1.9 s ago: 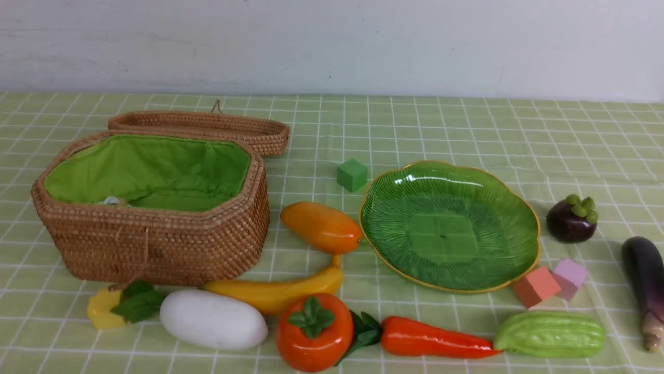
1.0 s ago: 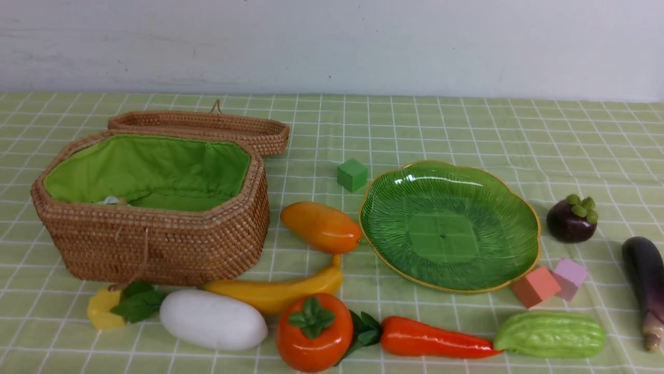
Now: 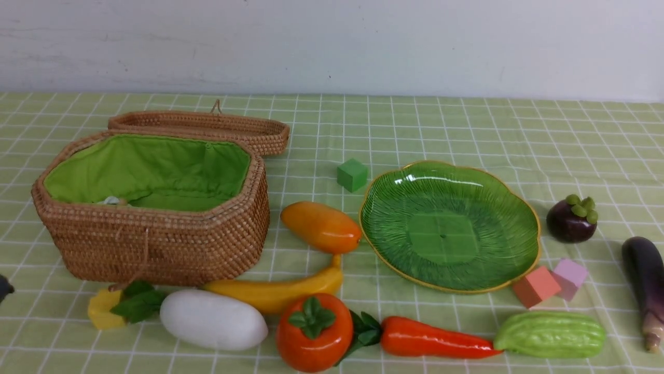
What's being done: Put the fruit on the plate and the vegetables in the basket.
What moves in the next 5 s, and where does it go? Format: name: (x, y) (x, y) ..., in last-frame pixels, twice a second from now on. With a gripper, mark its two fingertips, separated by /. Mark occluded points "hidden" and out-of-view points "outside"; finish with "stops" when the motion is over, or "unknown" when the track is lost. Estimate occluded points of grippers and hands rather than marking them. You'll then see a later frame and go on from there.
white radish with leaves: (201, 317) (201, 317) (201, 317) (201, 317) (201, 318) (200, 321) (195, 331) (185, 340) (170, 290) (156, 239) (158, 156)
robot's left gripper: outside (114, 317)/(114, 317) (122, 305)/(122, 305) outside (203, 316)/(213, 366) (219, 298)/(216, 348) (222, 309)/(218, 358) (219, 334)/outside (211, 352)/outside (193, 212)/(206, 266) (190, 113)/(199, 161)

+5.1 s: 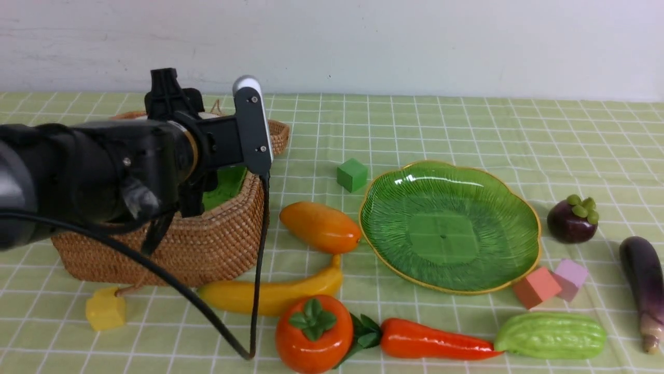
white radish with leaves: (161, 145) (171, 133) hidden hidden (170, 187) stops
orange-red persimmon: (314, 332) (314, 332) (314, 332) (314, 332) (313, 335) (310, 327) (302, 327) (296, 334) (287, 344) (274, 355) (265, 367)
carrot with green leaves: (420, 339) (420, 339) (420, 339) (420, 339) (420, 339) (419, 334) (411, 333) (405, 337) (398, 344) (388, 351) (385, 353)
light green bitter gourd: (551, 335) (551, 335) (551, 335) (551, 335) (551, 335) (551, 335) (552, 343) (553, 348) stops
robot's left gripper: (194, 111)/(203, 158) (176, 93)/(196, 142) (114, 90)/(157, 127) (268, 319)/(271, 321) (308, 315)/(349, 363) (314, 310)/(342, 357) (304, 323)/(330, 363) (308, 304)/(336, 344) (294, 327)/(320, 368) (280, 334)/outside (274, 322)/outside

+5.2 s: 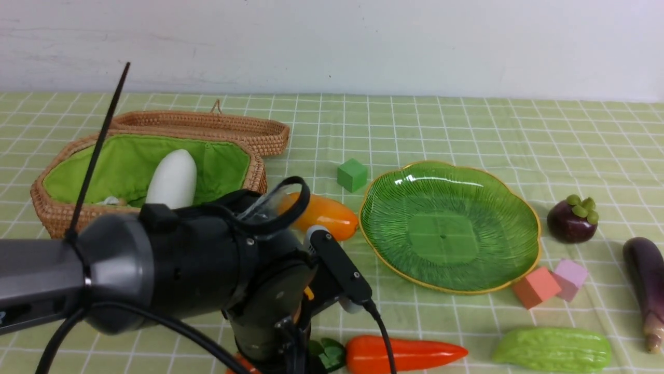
orange-red persimmon: (261, 372) (285, 373) (288, 373) (294, 373) hidden hidden hidden (309, 359) hidden hidden hidden
carrot with green leaves: (384, 354) (385, 360) (383, 363) (384, 362) (390, 358) (402, 352) stops
robot's left gripper: (262, 331)/outside (245, 335)/outside (257, 341)/outside (243, 347)/outside outside (285, 369)/outside outside outside (313, 371)/outside (305, 349)/outside (296, 355)/outside

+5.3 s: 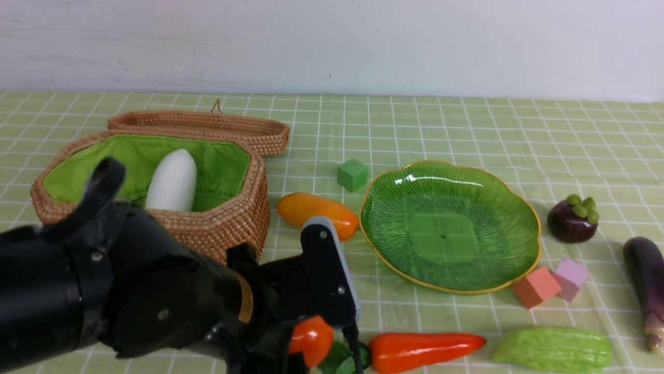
orange-red persimmon: (298, 335) (415, 210) (460, 210) (468, 246) stops
yellow banana: hidden (274, 288) (274, 288) (274, 288) (274, 288) (274, 288) (274, 288) (274, 288) (274, 288) (295, 270) (331, 242)
robot's left gripper: (289, 325)/(299, 373) (417, 194)/(432, 232) (451, 194)/(467, 232) (438, 208)/(459, 245) (315, 275)/(315, 275) (285, 255)/(306, 294) (288, 291)/(303, 336) (292, 301)/(299, 323) (288, 260)/(303, 295) (284, 280)/(295, 310) (283, 275)/(294, 300)

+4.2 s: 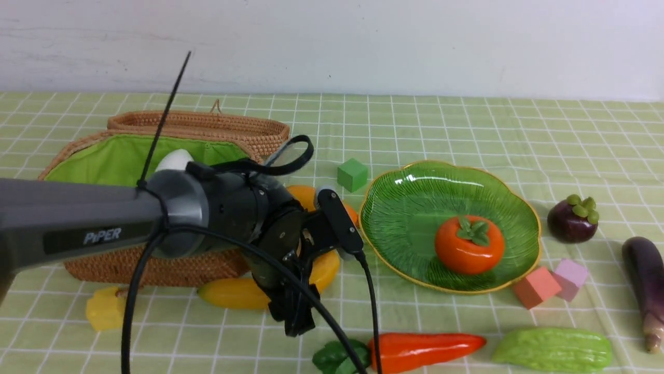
yellow banana: (274, 288) (310, 259) (346, 230) (402, 200) (423, 221) (428, 223) stops
orange mango: (319, 210) (315, 212) (312, 214) (307, 220) (306, 220) (306, 221) (306, 221) (305, 222) (310, 219) (334, 201) (366, 186)
robot's left gripper: (284, 274)/(299, 309) (284, 284)/(293, 308) (334, 244)/(347, 271) (419, 186)/(436, 204) (417, 175)/(454, 210) (383, 164)/(385, 165) (316, 201)/(342, 211) (292, 202)/(340, 213) (287, 214)/(330, 227) (295, 219)/(336, 231) (358, 172)/(398, 191)

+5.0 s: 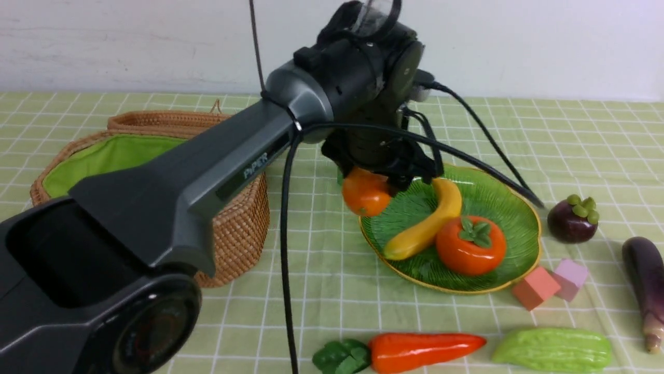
orange mango: (366, 186) (394, 195) (416, 202) (416, 202) (416, 202) (416, 202) (416, 202) (416, 202) hidden hidden (416, 202)
carrot with green leaves: (402, 352) (402, 352) (402, 352) (402, 352) (402, 352) (402, 352) (402, 352) (402, 354) (371, 327) (263, 227) (136, 118)
robot's left gripper: (358, 172)/(398, 191) (392, 186)/(428, 209) (368, 91)/(387, 98) (137, 209)/(137, 209) (52, 288)/(52, 288) (64, 332)/(64, 332) (61, 356)/(61, 356) (60, 362)/(60, 362) (57, 366)/(57, 366) outside outside
robot's right gripper: outside outside outside (541, 285)/(543, 283) (453, 347)/(456, 330) outside/(385, 320) outside/(398, 343) outside/(398, 347) outside/(389, 343) (263, 243)/(279, 215) (102, 128)/(129, 100)

